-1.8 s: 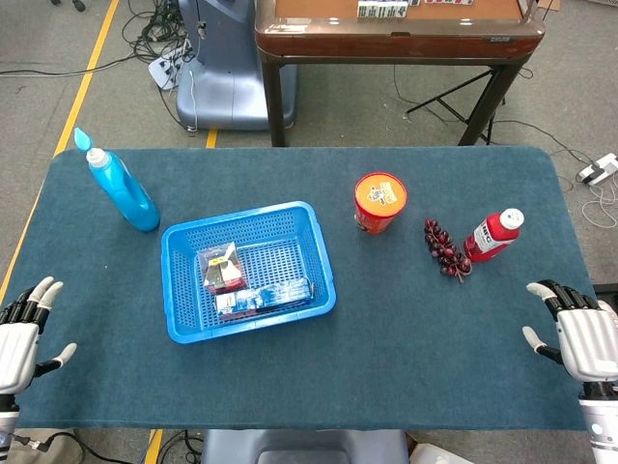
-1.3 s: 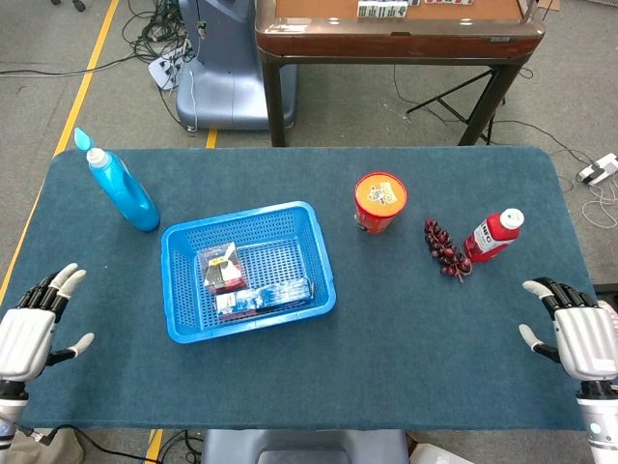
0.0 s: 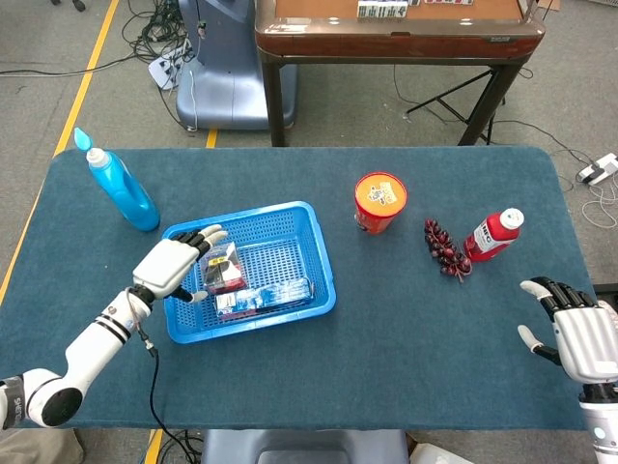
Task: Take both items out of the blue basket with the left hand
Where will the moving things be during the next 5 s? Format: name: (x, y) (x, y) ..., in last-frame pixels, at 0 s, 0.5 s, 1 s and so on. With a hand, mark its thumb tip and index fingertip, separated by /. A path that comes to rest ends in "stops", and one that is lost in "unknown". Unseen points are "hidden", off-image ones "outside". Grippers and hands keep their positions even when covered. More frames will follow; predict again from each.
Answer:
clear plastic box with red and black contents: (221, 268) (221, 268) (221, 268) (221, 270) (221, 272) (183, 251) (135, 251) (121, 271) (122, 286) stops
left robot hand: (206, 294)/(227, 233) (221, 296)/(241, 236) (222, 292)/(241, 236) (225, 293)/(242, 244) (225, 290)/(238, 248) (185, 267)/(189, 223) (138, 265)/(135, 222) (125, 282)/(123, 230) (133, 284)/(133, 220) (189, 287)/(203, 223) (228, 296)/(253, 237)
right robot hand: (519, 327)/(520, 284) (526, 327)/(528, 285) (532, 329)/(535, 287) (535, 330)/(539, 287) (536, 329)/(540, 287) (536, 326)/(540, 284) (530, 324)/(533, 282) (529, 323)/(531, 282) (531, 324)/(534, 282) (526, 318)/(529, 277) (525, 317)/(527, 276)

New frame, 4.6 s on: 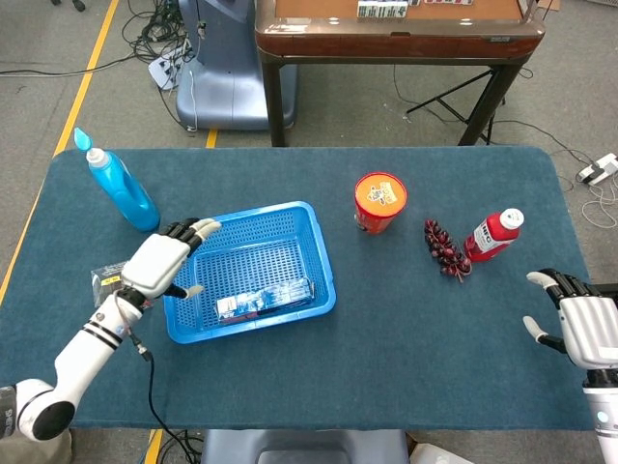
blue and pink cookie box: (265, 301) (265, 301) (265, 301) (267, 299) (265, 290) (263, 284) (263, 284) (263, 284) (261, 277) (227, 253) (159, 232)
left robot hand: (202, 288)/(220, 225) (235, 298)/(261, 240) (246, 303)/(274, 248) (256, 304)/(285, 250) (248, 287)/(272, 233) (243, 290)/(268, 236) (246, 300)/(269, 252) (247, 298)/(265, 261) (245, 291)/(256, 260) (211, 273)/(214, 240) (148, 258)/(139, 224)

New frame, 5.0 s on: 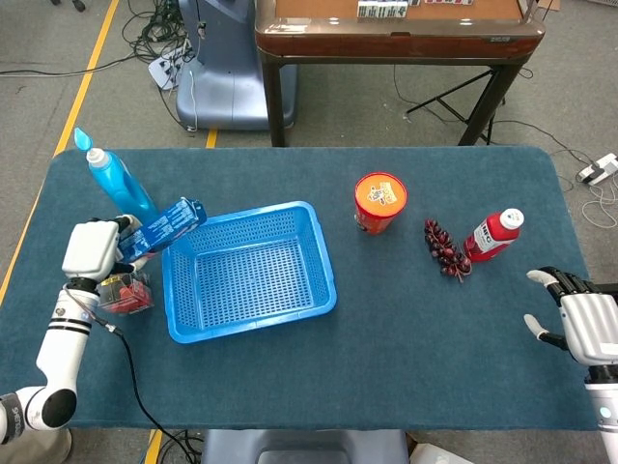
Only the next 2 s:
blue and pink cookie box: (159, 232) (144, 224) (143, 230) (156, 230) (159, 230)
left robot hand: (148, 258)/(139, 224) (132, 248)/(124, 216) (123, 247)/(123, 195) (123, 262)/(119, 206) (100, 303)/(87, 248)

